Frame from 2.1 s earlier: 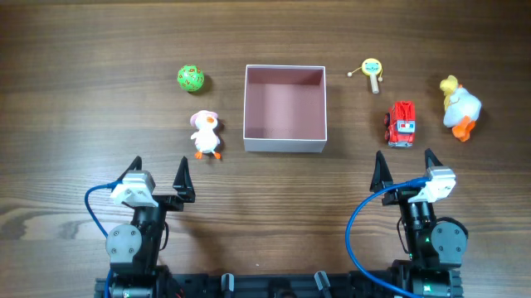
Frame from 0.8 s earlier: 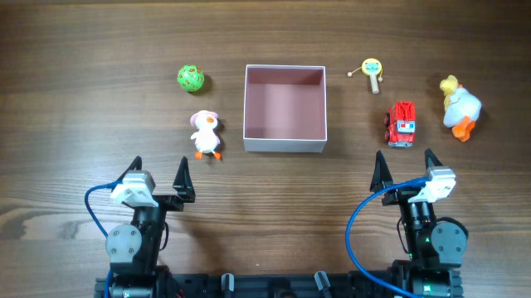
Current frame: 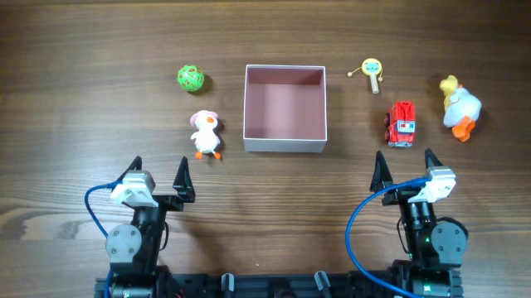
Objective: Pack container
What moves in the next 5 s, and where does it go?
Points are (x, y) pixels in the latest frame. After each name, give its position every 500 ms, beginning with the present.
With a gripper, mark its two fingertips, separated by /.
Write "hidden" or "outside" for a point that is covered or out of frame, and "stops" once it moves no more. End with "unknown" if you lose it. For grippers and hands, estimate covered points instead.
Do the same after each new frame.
robot's right gripper: (381, 153)/(426, 150) (381, 153)/(426, 150) (381, 153)/(426, 150) (381, 153)/(426, 150) (381, 153)/(426, 150) (381, 153)/(426, 150) (381, 153)/(426, 150) (379, 154)/(421, 150) (383, 149)/(432, 139) (398, 95)/(452, 84) (411, 57)/(457, 52)

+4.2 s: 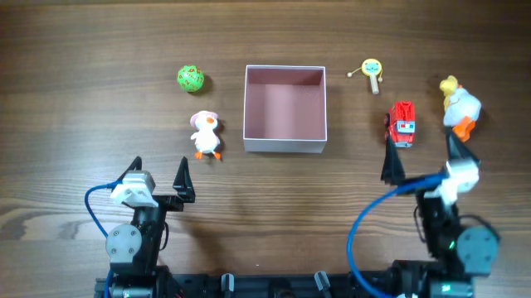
robot's right gripper: (392, 135)/(447, 125) (403, 73)/(455, 64) (415, 53)/(461, 49) (398, 98)/(436, 102) (395, 102)/(431, 107) (395, 104)/(435, 104) (385, 110)/(423, 108) (384, 112)/(422, 109) (384, 122)/(421, 119) stops

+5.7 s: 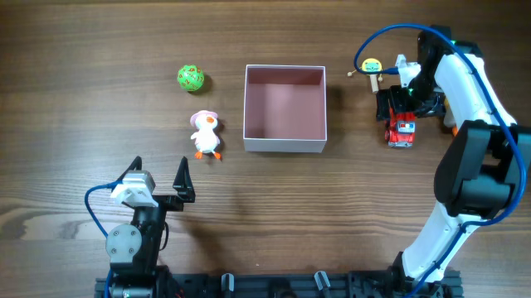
red toy fire truck: (400, 124) (400, 124) (400, 124) (399, 125) (401, 122) (403, 119) (376, 104) (334, 100) (300, 91) (300, 95) (299, 99)
robot's right gripper: (381, 119)/(417, 115) (379, 124)/(414, 120) (382, 122)/(412, 118) (388, 120)/(410, 117) (391, 120)/(409, 117) (396, 111)/(413, 109) (361, 75)/(381, 71) (311, 97)/(330, 93) (293, 84)/(313, 81) (293, 87)/(312, 85) (291, 87)/(310, 85)

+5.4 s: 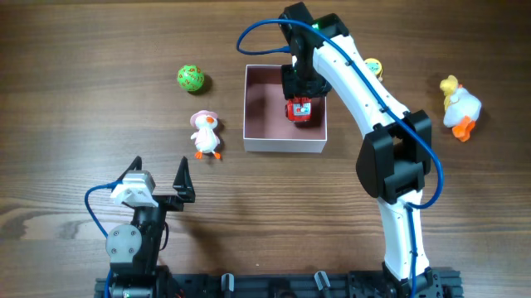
robot's right gripper: (292, 97)/(310, 96) (299, 92)/(317, 91) (298, 91)/(316, 90) (298, 94)/(316, 93) (295, 95)/(318, 93) (293, 93)/(316, 92) (290, 80)/(310, 78) (289, 74)/(289, 74) (283, 75)/(283, 75) (290, 79)/(291, 79) (305, 76)/(305, 76)

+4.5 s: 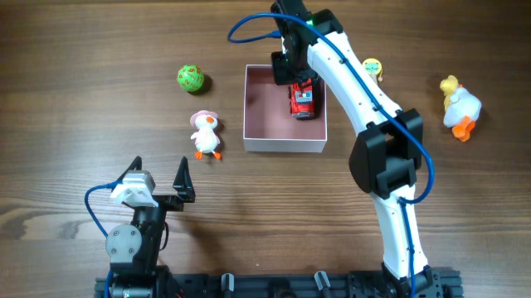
robot's right gripper: (290, 79)/(291, 79) (305, 76)/(305, 76) (305, 76)/(305, 76) (305, 76)/(305, 76) (305, 77)/(306, 77) (314, 79)/(314, 79) (309, 75)/(309, 75) (294, 75)/(294, 75) (300, 84)/(300, 84) (306, 82)/(306, 82) (309, 81)/(309, 81)

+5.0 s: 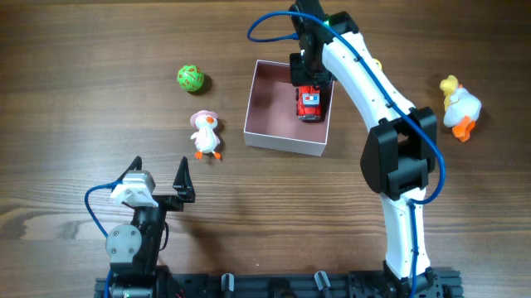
red toy fire truck: (309, 100) (309, 98) (309, 97) (309, 96) (309, 96) (309, 96) (308, 96) (303, 94) stops
robot's right gripper: (309, 81)/(309, 81) (313, 82)/(314, 82) (317, 84)/(317, 84) (313, 79)/(313, 79) (366, 52)/(367, 52) (348, 86)/(348, 86) (337, 81)/(337, 81) (328, 77)/(328, 77) (331, 79)/(332, 79) (396, 66)/(422, 77) (437, 94)/(478, 108)

